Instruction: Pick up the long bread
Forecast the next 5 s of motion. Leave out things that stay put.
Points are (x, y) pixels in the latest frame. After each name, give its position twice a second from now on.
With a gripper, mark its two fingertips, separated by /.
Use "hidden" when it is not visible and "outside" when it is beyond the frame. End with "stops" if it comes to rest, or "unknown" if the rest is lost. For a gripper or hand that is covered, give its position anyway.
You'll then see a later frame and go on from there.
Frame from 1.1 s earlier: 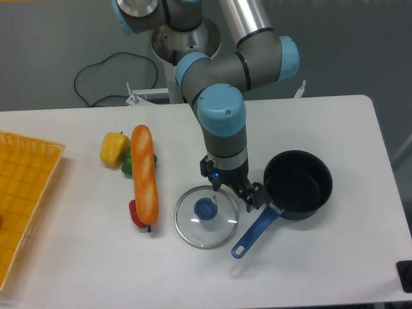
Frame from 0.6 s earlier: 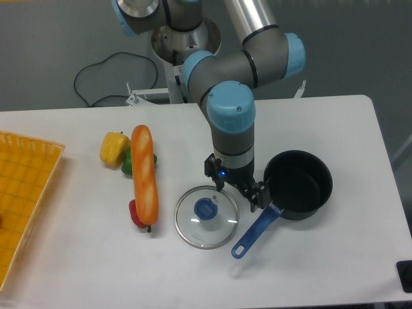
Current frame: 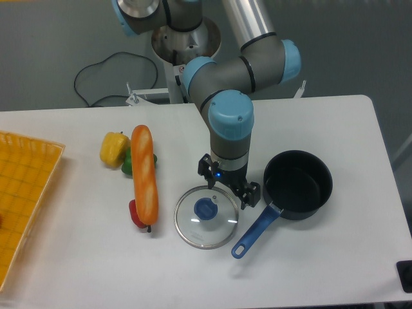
gripper: (244, 205)/(214, 186) (237, 207)/(204, 194) (231, 203)/(194, 199) (205, 206)/(169, 202) (179, 209)/(143, 202) (166, 205)/(130, 200) (167, 205)/(132, 201) (163, 208)/(129, 203) (163, 208)/(130, 203) (163, 208)/(130, 203) (162, 208)/(133, 205)

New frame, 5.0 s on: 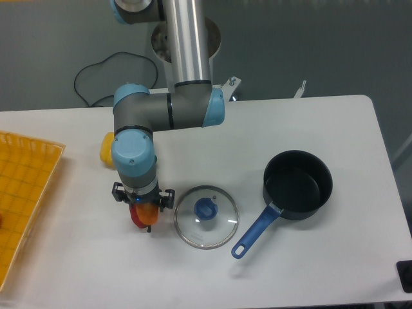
long orange bread loaf: (144, 175) (144, 176) (144, 176) (144, 176) (151, 168) (158, 159) (171, 151) (190, 146) (216, 148) (246, 152) (250, 151)
gripper: (162, 208)/(133, 205) (158, 209)/(138, 206) (155, 209)/(141, 207) (154, 207)/(141, 205) (154, 206)/(141, 203) (159, 191)/(146, 188) (172, 179)/(159, 174) (186, 174)/(173, 166) (213, 174)/(202, 165) (245, 181)/(234, 171) (246, 179)/(235, 169)

